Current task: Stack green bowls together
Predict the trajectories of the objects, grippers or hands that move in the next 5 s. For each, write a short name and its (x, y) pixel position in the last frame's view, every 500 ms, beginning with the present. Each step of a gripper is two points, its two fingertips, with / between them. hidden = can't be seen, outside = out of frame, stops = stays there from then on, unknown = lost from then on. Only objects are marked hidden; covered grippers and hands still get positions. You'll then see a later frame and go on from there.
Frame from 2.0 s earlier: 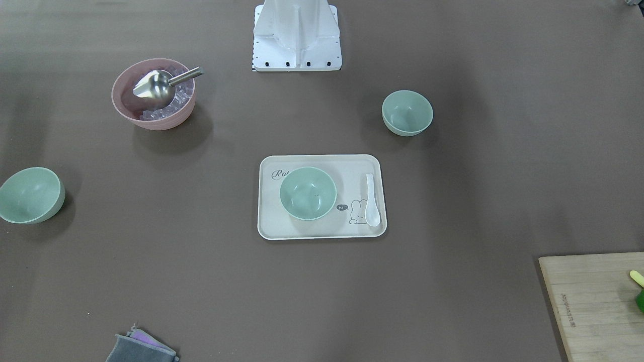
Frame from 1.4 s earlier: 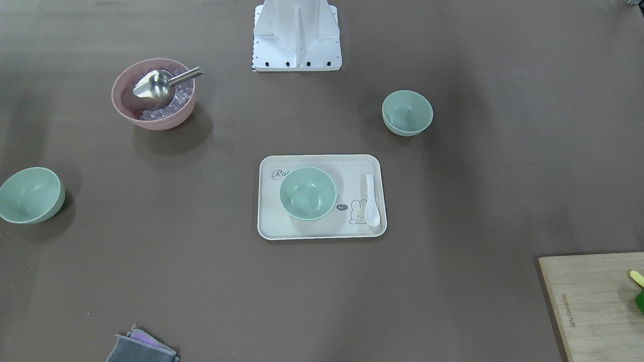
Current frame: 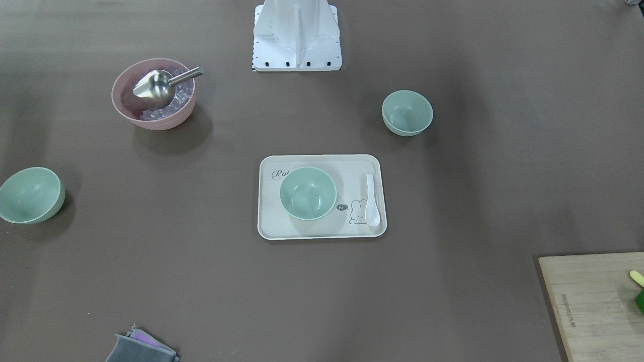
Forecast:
robot's left gripper: outside outside outside outside outside outside (634, 146)/(596, 145) (557, 136)/(521, 138) (482, 117)/(449, 121) (452, 110)/(421, 114) (439, 109)/(411, 112)

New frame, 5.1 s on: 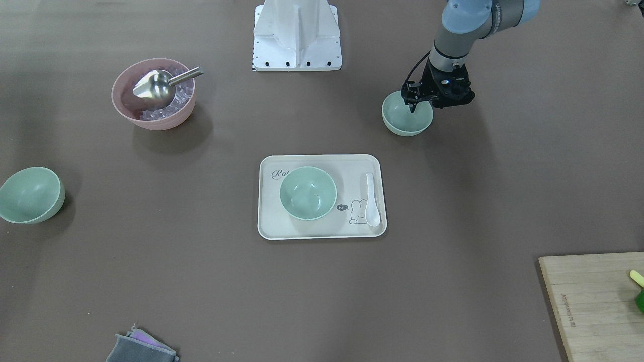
green bowl: (408, 113) (407, 113) (406, 114) (410, 115) (408, 120) (384, 128) (360, 137) (356, 139) (350, 147) (335, 166) (320, 186)
robot's left gripper: (439, 109)/(412, 112) (439, 111)/(416, 114) (430, 113)/(424, 114) (442, 109)/(441, 109) (425, 121)/(423, 121) (395, 124)/(393, 125) (386, 131)/(384, 131) (386, 132)/(384, 132) (386, 133)/(385, 133) (368, 149)/(367, 150) (349, 177)/(347, 178)
robot's right gripper: outside outside outside outside outside outside (27, 201)/outside (23, 199)/(7, 202) (18, 191)/(16, 191) (11, 197)/(9, 197) (12, 201)/(10, 201)

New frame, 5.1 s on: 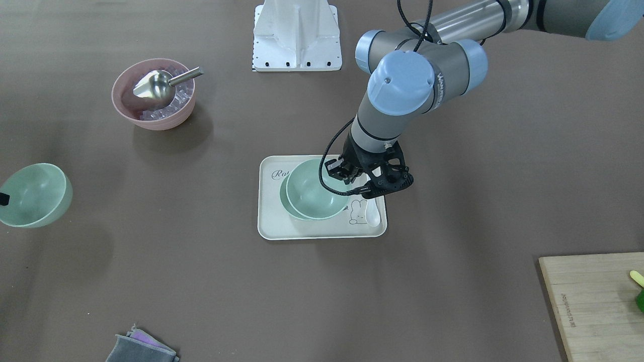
robot's left gripper: (347, 180)/(346, 180) (338, 177)/(336, 177) (337, 177)/(335, 178) (336, 181)/(334, 181) (337, 182)/(335, 183) stops

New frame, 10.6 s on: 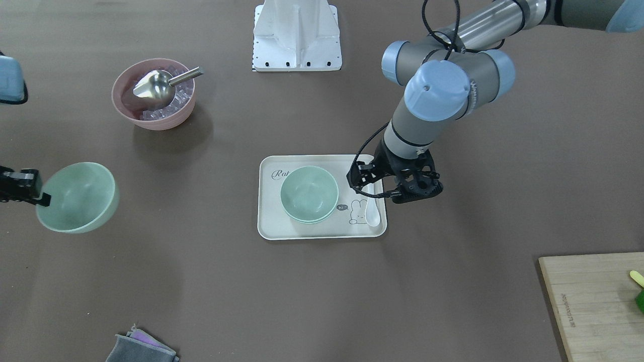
green bowl: (77, 198) (152, 189) (226, 180) (301, 171) (308, 175) (309, 181) (309, 186) (309, 189) stops
robot's left gripper: (394, 184)/(357, 190) (459, 187)/(420, 190) (483, 185)/(444, 187) (484, 186)/(445, 188) (484, 186)/(445, 188) (483, 186)/(445, 188) (482, 186)/(444, 188) (481, 186)/(443, 188) (481, 186)/(443, 188) (482, 186)/(443, 188) (500, 184)/(461, 186)
robot's right gripper: (53, 200)/(51, 200) (181, 174)/(179, 174) (254, 162)/(252, 162) (282, 170)/(280, 170) (284, 183)/(282, 183) (285, 185)/(283, 185) (286, 187)/(284, 187) (286, 194)/(285, 194) (287, 196)/(284, 196) (298, 196)/(265, 196) (263, 181)/(222, 179)

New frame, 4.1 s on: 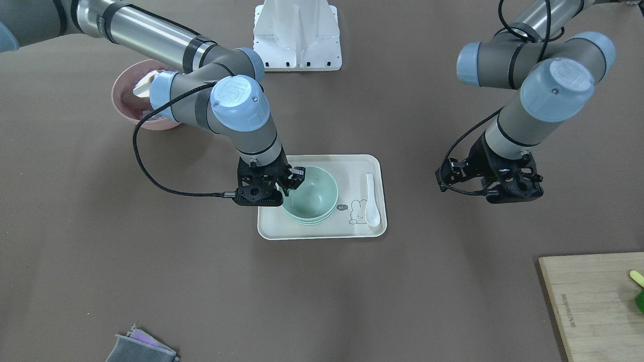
robot's left gripper: (481, 187)/(443, 188) (483, 186)/(444, 188) (510, 184)/(471, 186) (627, 177)/(584, 178) outside outside outside outside stops
robot's right gripper: (289, 196)/(282, 196) (297, 195)/(262, 195) (249, 177)/(208, 175) (112, 170)/(65, 173) outside outside outside outside stops

